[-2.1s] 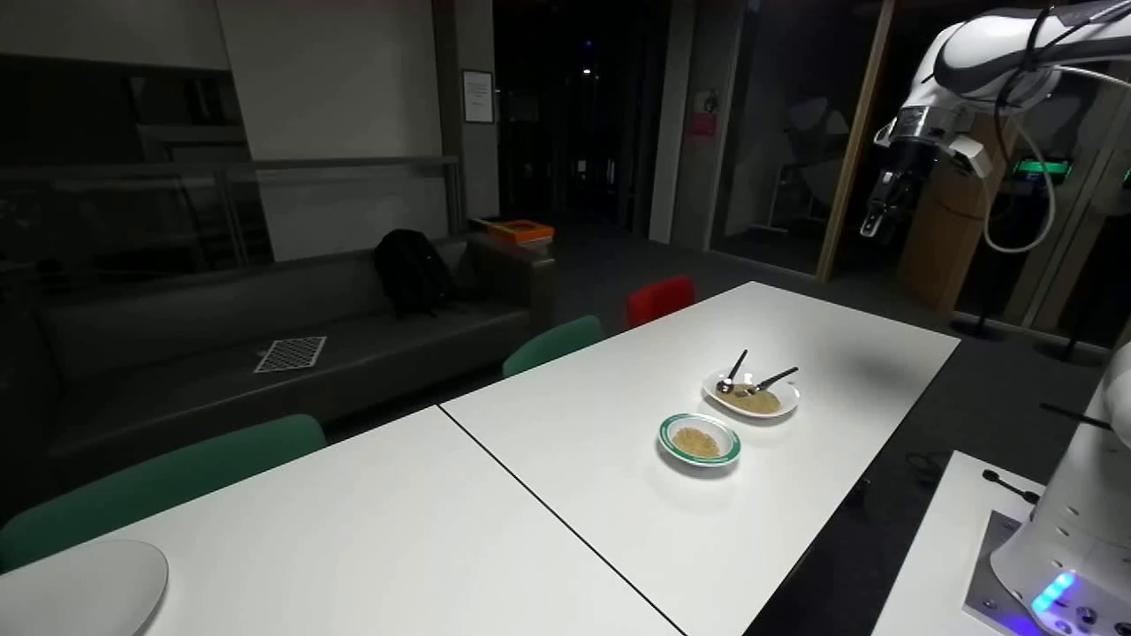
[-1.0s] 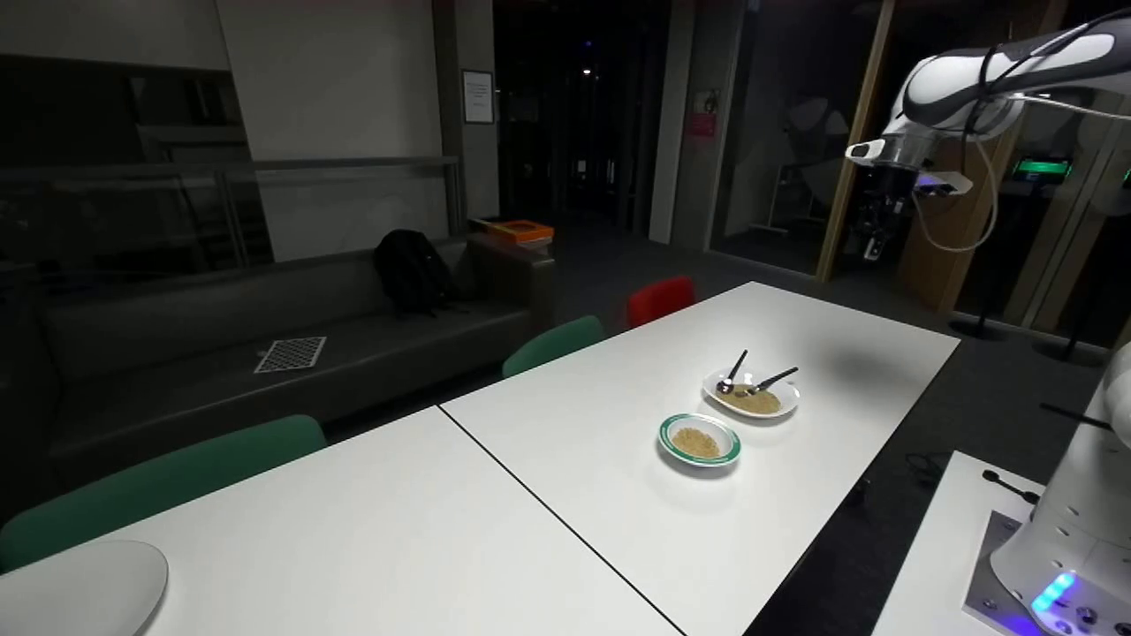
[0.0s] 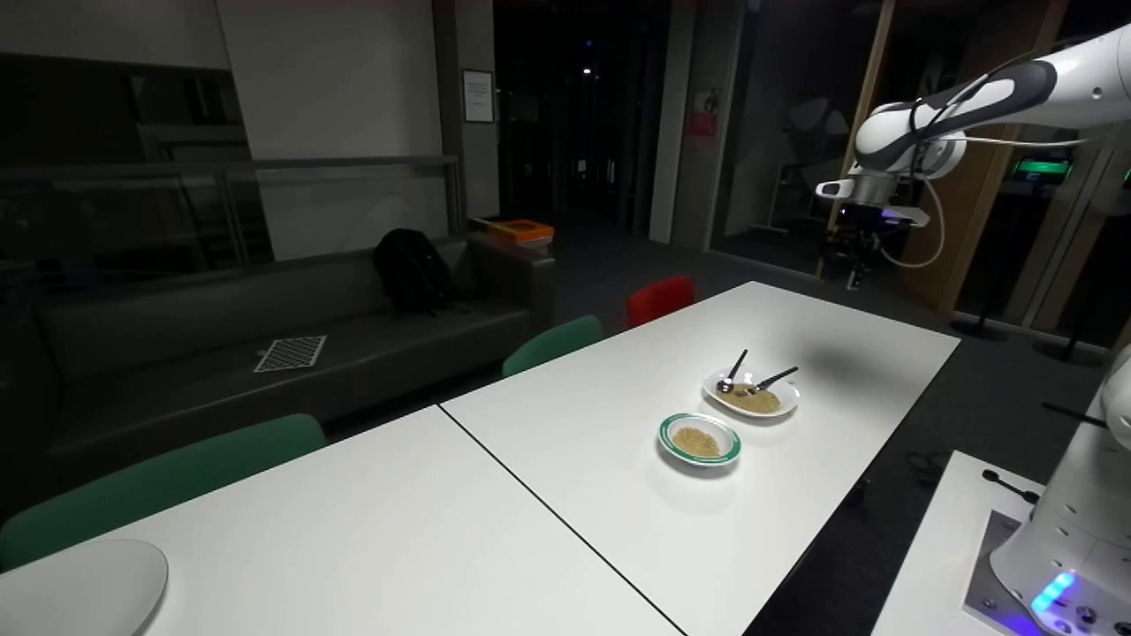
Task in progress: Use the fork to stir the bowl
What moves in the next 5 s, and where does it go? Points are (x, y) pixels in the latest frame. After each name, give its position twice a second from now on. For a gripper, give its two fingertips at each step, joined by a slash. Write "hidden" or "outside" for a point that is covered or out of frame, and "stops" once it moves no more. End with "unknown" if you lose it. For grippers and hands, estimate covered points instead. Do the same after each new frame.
gripper: (824, 280)/(850, 290) (813, 291)/(845, 304) (799, 318)/(825, 333) (798, 325)/(823, 339) (798, 325)/(823, 339) (797, 328)/(823, 342) (805, 333)/(830, 346) (805, 335)/(827, 348) (794, 344)/(822, 354) (786, 343)/(815, 353) (790, 353)/(820, 362)

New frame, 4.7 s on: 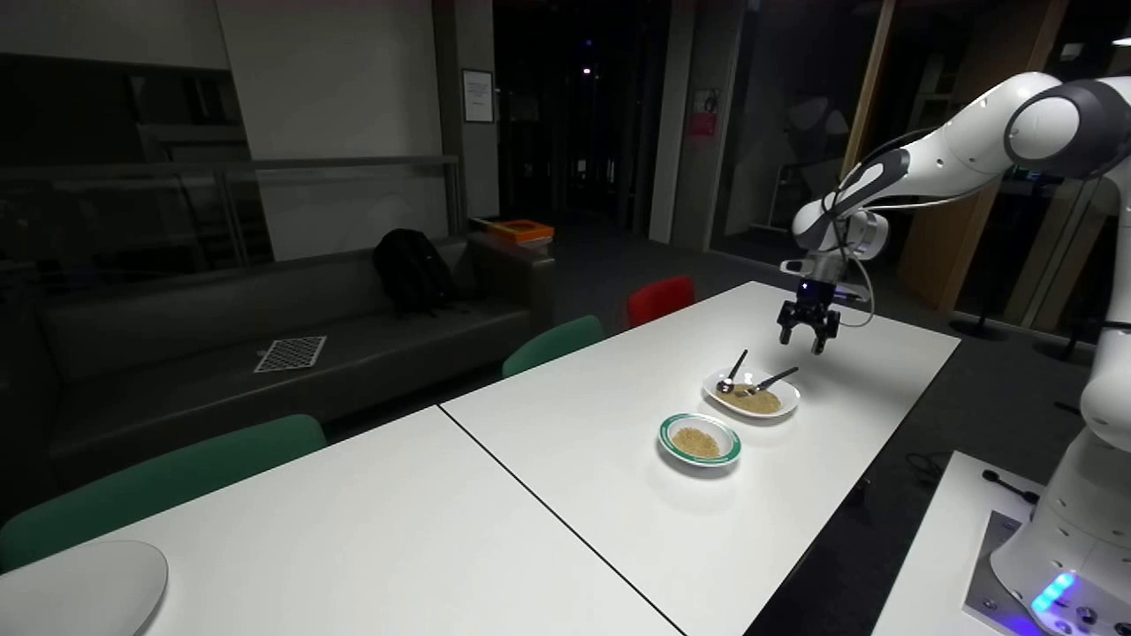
gripper: (786, 345)/(815, 355) (795, 357)/(826, 367) (794, 355)/(823, 366) (785, 353)/(813, 365) (779, 350)/(804, 364) (781, 353)/(808, 368) (781, 363)/(808, 378) (777, 374)/(803, 389) stops

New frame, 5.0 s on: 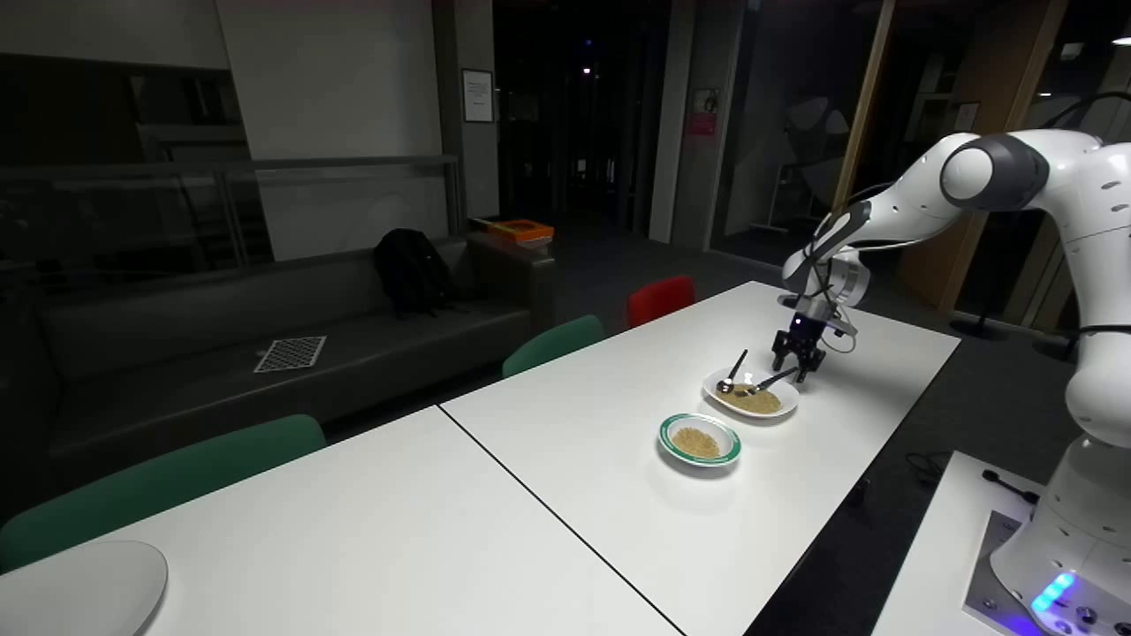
gripper: (778, 372)/(797, 384) (781, 379)/(793, 387) (778, 374)/(795, 385) (777, 372)/(794, 383) (780, 374)/(792, 382) (779, 372)/(793, 381) (780, 372)/(792, 380) (784, 376)/(787, 377) (785, 375)/(788, 377) (784, 368)/(787, 370) (784, 355)/(787, 357)

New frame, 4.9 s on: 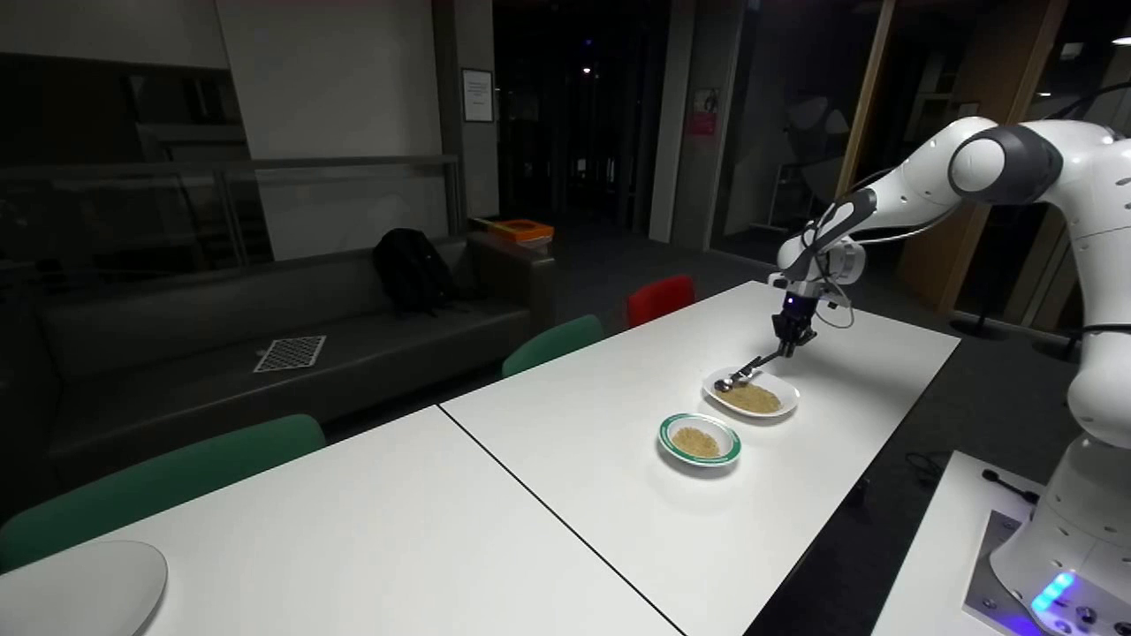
fork with black handle: (762, 364) (767, 356) (769, 337) (771, 336) (771, 337) (771, 337) (770, 338) (767, 342) (764, 345) (754, 347) (736, 345)
gripper: (783, 356)/(787, 358) (792, 345)/(796, 346) (791, 322)/(794, 324) (795, 314)/(799, 317) (796, 315)/(799, 318) (796, 315)/(799, 318) (796, 315)/(799, 318) (794, 317)/(797, 320) (788, 319)/(792, 321) (773, 316)/(777, 318) (754, 314)/(758, 317)

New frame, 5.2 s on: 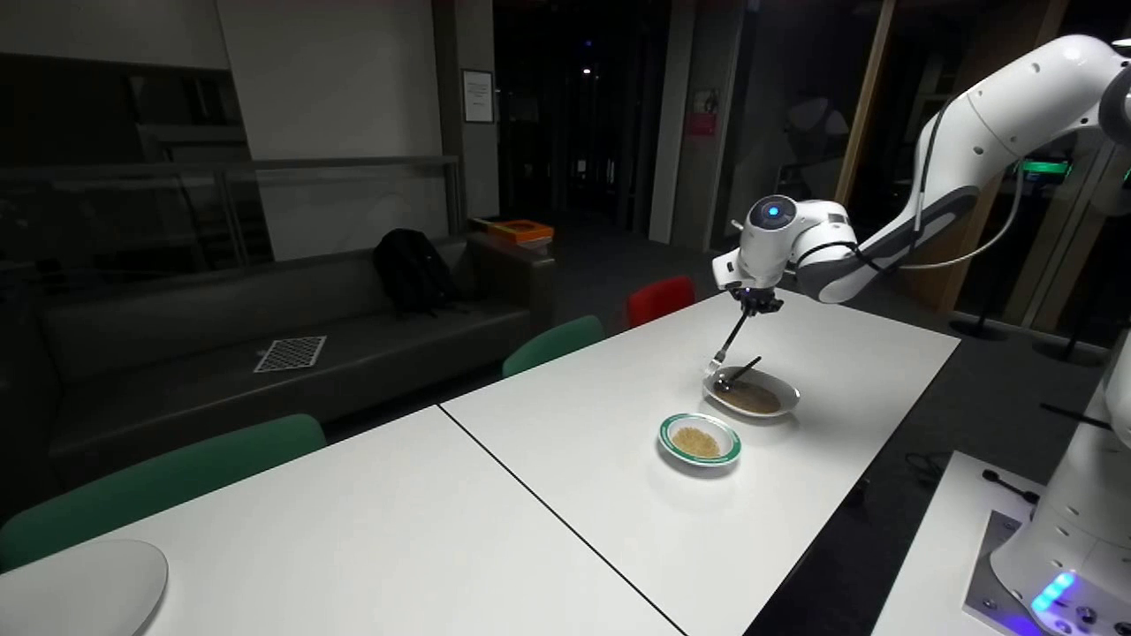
fork with black handle: (728, 343) (725, 354) (722, 368) (720, 374) (719, 377) (718, 386) (712, 398) (710, 402) stops
gripper: (745, 311)/(750, 314) (734, 321)/(739, 323) (732, 335)/(737, 337) (726, 339)/(731, 341) (727, 341)/(731, 342) (727, 348)/(732, 349) (717, 358)/(722, 360) (721, 357)/(726, 358) (718, 366)/(723, 367) (711, 365)/(716, 366) (705, 362)/(710, 363)

